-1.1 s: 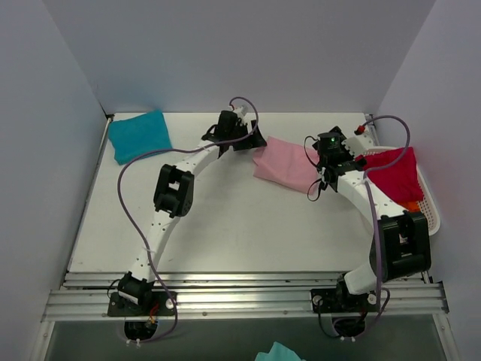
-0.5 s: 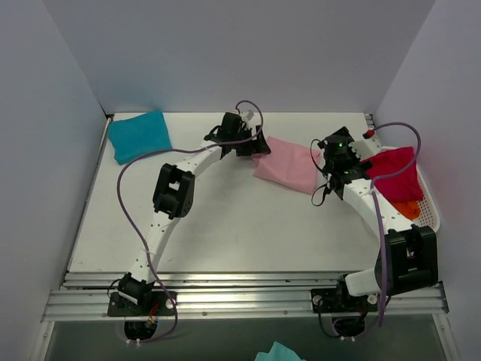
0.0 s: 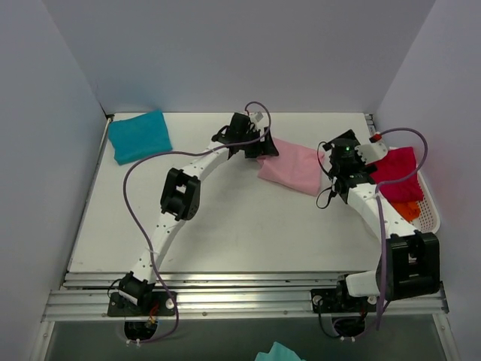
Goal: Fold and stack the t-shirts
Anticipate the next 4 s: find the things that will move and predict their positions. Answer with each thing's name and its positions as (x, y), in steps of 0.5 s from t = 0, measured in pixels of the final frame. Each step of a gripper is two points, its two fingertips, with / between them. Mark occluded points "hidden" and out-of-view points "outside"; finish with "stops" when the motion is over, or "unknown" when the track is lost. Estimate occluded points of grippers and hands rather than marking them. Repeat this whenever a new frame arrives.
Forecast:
pink t-shirt: (292, 166) (281, 169) (250, 159) (209, 139) (175, 132) (151, 137) (148, 141) stops
robot's left gripper: (264, 156)/(278, 154) (273, 163)/(273, 163) (230, 145)/(230, 145) (192, 122)/(192, 122) (159, 115)/(159, 115) (127, 131)/(127, 131) (108, 148)/(120, 135) (91, 157)/(103, 141) (89, 151)/(109, 132)
robot's right gripper: (336, 143)/(350, 165) (342, 141)/(355, 164) (337, 139)/(349, 161) (333, 136)/(345, 158) (330, 137)/(342, 158) (322, 142)/(334, 162) (320, 142)/(332, 162) (318, 140)/(332, 159) (267, 137)/(289, 148)

